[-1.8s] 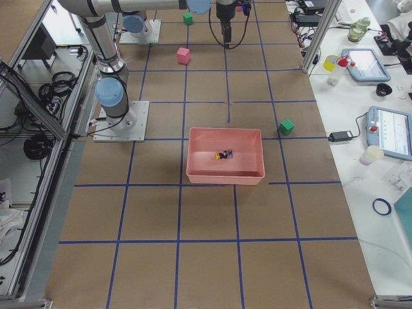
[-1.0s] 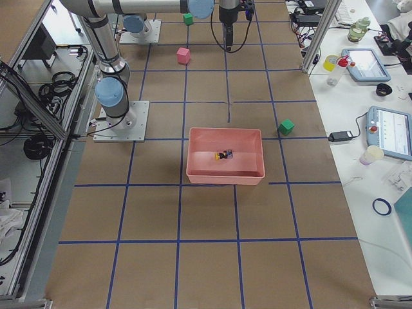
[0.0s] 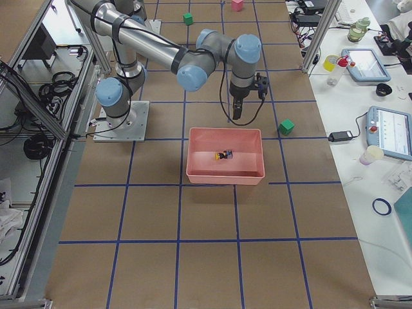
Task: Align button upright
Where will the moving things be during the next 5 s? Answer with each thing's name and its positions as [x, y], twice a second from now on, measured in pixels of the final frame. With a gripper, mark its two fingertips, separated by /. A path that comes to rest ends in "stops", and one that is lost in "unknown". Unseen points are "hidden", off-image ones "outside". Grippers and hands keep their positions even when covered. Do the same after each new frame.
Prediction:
robot's right gripper: [236, 100]/[235, 118] [228, 129]/[227, 146] [226, 132]/[225, 149] [226, 136]/[227, 153] [227, 141]/[231, 158] [225, 143]/[231, 159] [225, 144]/[231, 160] [227, 149]/[233, 165] [225, 150]/[231, 166] [226, 154]/[229, 163] [228, 155]/[230, 161]

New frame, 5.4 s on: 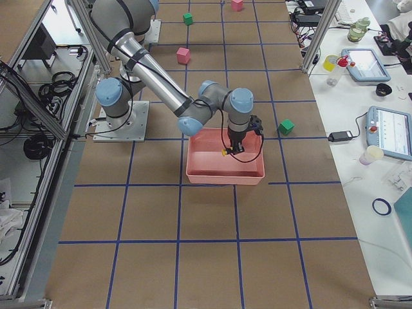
yellow-capped push button: [230, 151] [243, 112] [239, 83] [232, 56] [228, 59] [225, 64] [223, 66] stops
robot's right gripper: [233, 148]/[236, 154] [247, 112]/[249, 118] [244, 70]/[245, 75] [235, 55]/[235, 59] [229, 62]/[229, 66] [227, 65]/[227, 69] [226, 66]/[226, 70] [224, 65]/[224, 72] [227, 56]/[229, 67] [229, 50]/[231, 62] [218, 34]/[220, 46]

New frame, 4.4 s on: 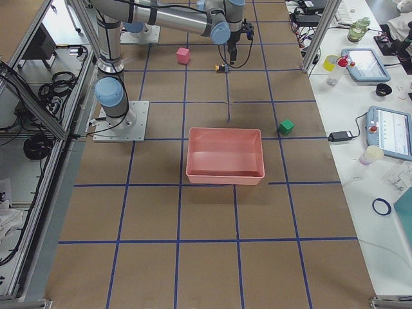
robot's left gripper: outside outside outside [218, 9]/[221, 17] [214, 30]/[219, 37] [215, 44]/[220, 51] [218, 53]/[223, 60] [219, 61]/[224, 68] [221, 65]/[224, 69] [223, 65]/[225, 67] [224, 62]/[227, 63]
robot's right gripper: [230, 52]/[232, 64] [220, 36]/[222, 48] [214, 31]/[216, 43] [226, 38]/[228, 50] stops

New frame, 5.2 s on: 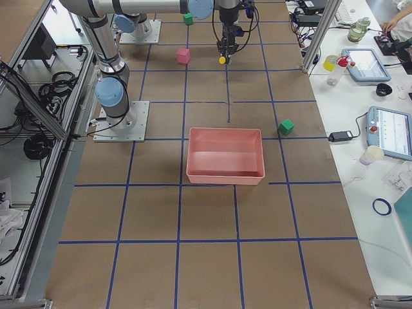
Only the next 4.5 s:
robot's left gripper: [224, 61]/[228, 62] [222, 59]/[227, 59] [222, 62]/[227, 62] [221, 64]/[226, 64] [220, 63]/[228, 64] [219, 58]/[233, 59] [228, 42]/[243, 42] [231, 19]/[242, 22] outside outside

